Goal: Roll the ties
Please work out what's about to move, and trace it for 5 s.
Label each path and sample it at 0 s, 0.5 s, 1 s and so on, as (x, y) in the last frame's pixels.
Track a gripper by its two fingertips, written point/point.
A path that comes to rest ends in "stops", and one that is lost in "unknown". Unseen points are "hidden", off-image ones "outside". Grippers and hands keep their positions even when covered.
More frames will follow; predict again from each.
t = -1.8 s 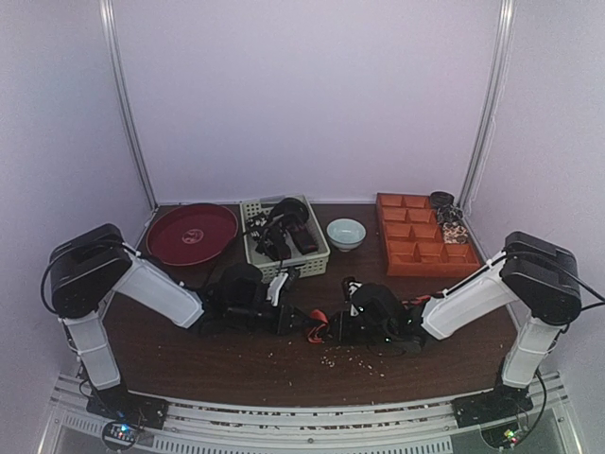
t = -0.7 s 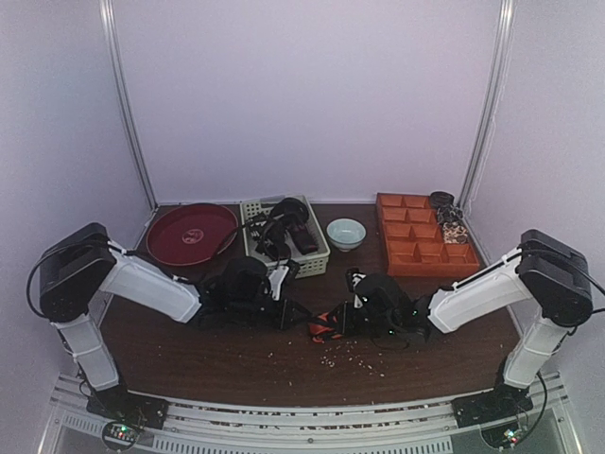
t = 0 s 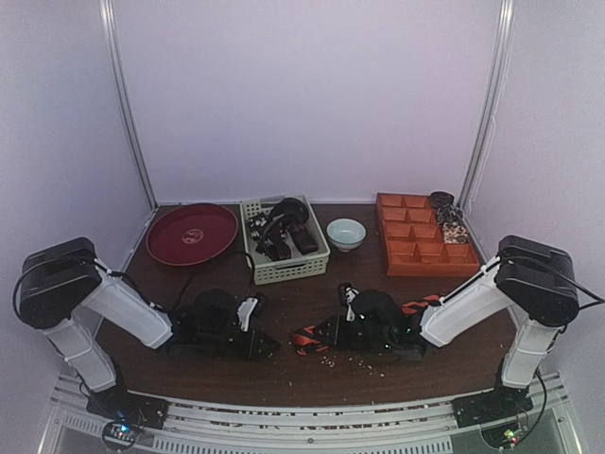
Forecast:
orange and navy striped tie: (357, 325) (357, 325) (361, 324) (367, 322) (372, 322) (377, 321) (374, 322) (354, 328) stops
left gripper: (280, 349)/(280, 344) (299, 350)/(297, 345) (308, 342)/(306, 337) (322, 337)/(319, 332) (335, 332)/(332, 327) (349, 327)/(345, 323) (341, 326)/(338, 323) (292, 343)/(292, 339) (292, 346)/(291, 343) (305, 345)/(303, 340) (316, 342)/(314, 337)
right gripper: (310, 338)/(311, 330) (311, 338)/(313, 330) (317, 335)/(319, 327) (329, 331)/(330, 323) (340, 327)/(341, 318) (349, 320)/(349, 310) (338, 330)/(339, 323) (318, 338)/(320, 331) (316, 342)/(318, 335) (319, 343)/(321, 336) (325, 343)/(326, 336)

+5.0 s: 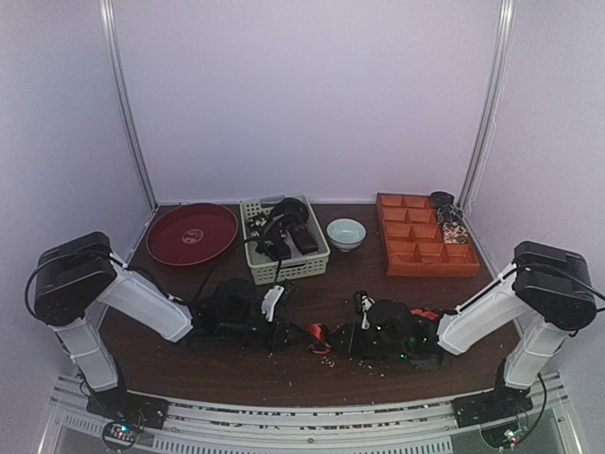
orange and navy striped tie: (354, 330) (352, 331) (356, 330) (363, 327) (369, 324) (371, 323) (373, 320) (372, 320) (355, 329) (344, 336) (344, 337)
left gripper: (318, 341)/(315, 337) (299, 344)/(299, 340) (316, 338)/(314, 334) (334, 332)/(330, 328) (344, 328)/(340, 324) (351, 324)/(348, 320) (352, 322)/(349, 317) (348, 322)/(344, 318) (307, 339)/(307, 335) (303, 342)/(302, 338) (318, 345)/(315, 340)
right gripper: (326, 342)/(327, 336) (324, 342)/(326, 336) (329, 340)/(331, 332) (339, 336)/(340, 328) (349, 331)/(350, 323) (357, 325)/(358, 317) (357, 317)/(357, 308) (357, 316)/(357, 307) (340, 328)/(342, 320) (332, 337)/(333, 329) (333, 339)/(334, 330)

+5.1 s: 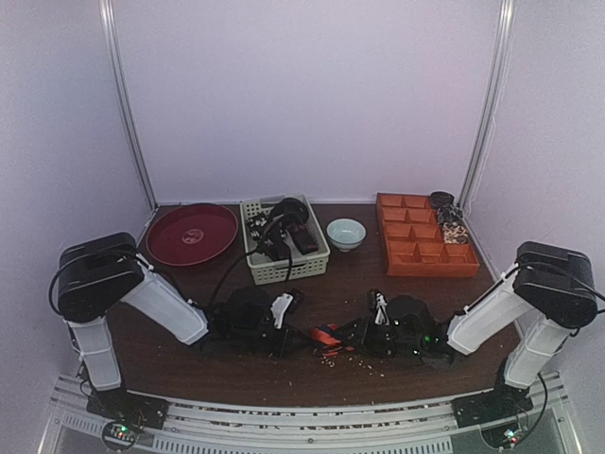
orange and navy striped tie: (344, 337) (344, 338) (351, 336) (355, 335) (358, 334) (360, 333) (349, 336) (335, 338) (322, 340) stops
left gripper: (320, 345)/(317, 340) (323, 347)/(319, 341) (336, 338)/(332, 334) (345, 334)/(341, 329) (352, 332)/(347, 328) (354, 331)/(349, 327) (326, 331)/(324, 327) (299, 331)/(298, 326) (282, 335)/(281, 330) (283, 329)/(283, 324) (292, 328)/(290, 323)
right gripper: (333, 339)/(335, 330) (334, 341)/(336, 333) (346, 339)/(347, 331) (351, 339)/(352, 331) (358, 336)/(359, 328) (363, 328)/(364, 320) (352, 337)/(353, 328) (336, 339)/(337, 331) (320, 340)/(322, 332) stops

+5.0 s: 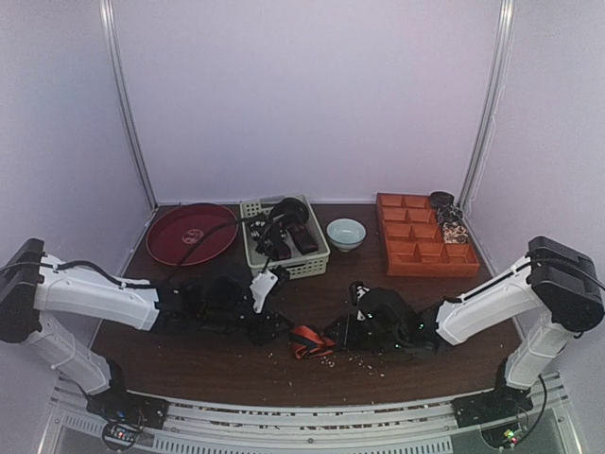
orange and navy striped tie: (321, 340) (318, 341) (309, 342) (308, 342) (310, 342) (316, 339) (327, 334) (330, 334) (328, 335) (323, 336) (319, 335)
left gripper: (292, 328)/(290, 323) (280, 348)/(279, 343) (292, 351)/(289, 345) (285, 351)/(283, 346) (289, 348)/(287, 343) (300, 345)/(297, 340) (311, 339)/(308, 334) (317, 337)/(313, 332) (316, 339)/(313, 334) (297, 348)/(296, 343) (300, 346)/(297, 340)
right gripper: (323, 337)/(324, 328) (312, 339)/(314, 331) (308, 342)/(309, 333) (308, 342)/(310, 334) (311, 344)/(313, 335) (319, 340)/(320, 331) (337, 336)/(335, 323) (332, 333)/(329, 320) (322, 337)/(320, 322) (315, 339)/(315, 324) (313, 338)/(314, 323)

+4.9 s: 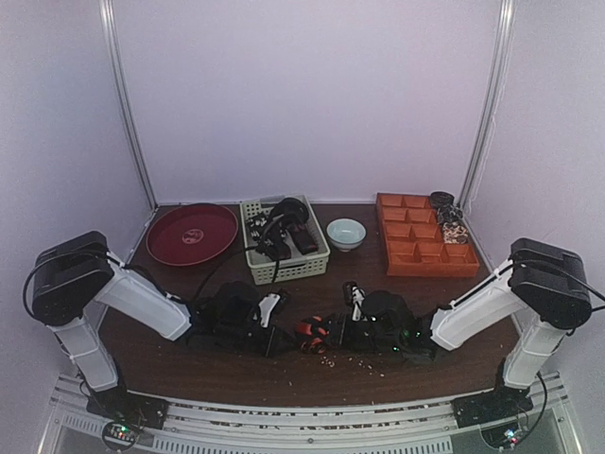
orange and navy striped tie: (319, 335) (322, 334) (324, 334) (325, 334) (326, 332) (330, 330) (335, 329) (339, 328) stops
left gripper: (299, 345)/(297, 340) (306, 348)/(299, 340) (316, 349)/(309, 333) (322, 349)/(321, 325) (321, 344)/(324, 321) (320, 339)/(324, 319) (320, 338)/(324, 319) stops
right gripper: (312, 338)/(313, 323) (322, 336)/(320, 323) (329, 336)/(325, 323) (331, 336)/(328, 323) (333, 334)/(330, 321) (344, 330)/(340, 319) (361, 327)/(357, 317) (373, 323)/(368, 312) (383, 323)/(378, 311) (387, 324)/(385, 313) (390, 322)/(387, 312)

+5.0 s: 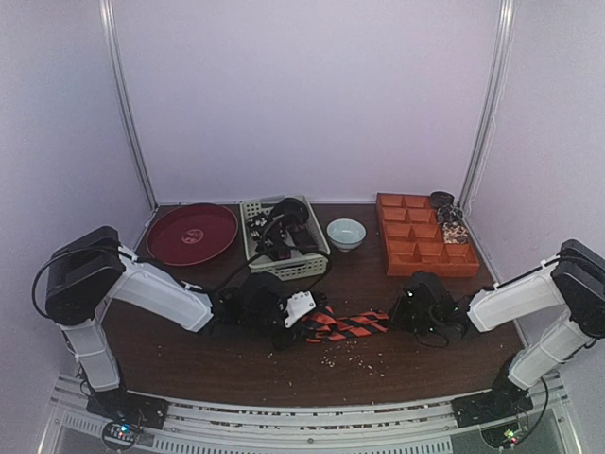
orange and navy striped tie: (342, 325) (340, 326) (334, 329) (325, 331) (322, 331) (326, 331) (324, 331) (321, 331) (322, 330) (325, 328) (331, 326)
left gripper: (316, 335)/(321, 316) (315, 336)/(321, 316) (313, 341)/(321, 315) (297, 344)/(298, 324) (300, 339)/(300, 329) (309, 332)/(307, 322) (310, 330)/(308, 320) (292, 327)/(290, 321) (298, 335)/(296, 329) (311, 332)/(308, 326) (322, 322)/(318, 315)
right gripper: (391, 323)/(389, 312) (351, 321)/(349, 308) (315, 321)/(313, 306) (323, 329)/(319, 317) (326, 329)/(322, 318) (326, 322)/(322, 310) (322, 331)/(322, 316) (326, 334)/(325, 319) (332, 334)/(330, 320) (337, 333)/(336, 319) (342, 329)/(342, 317)

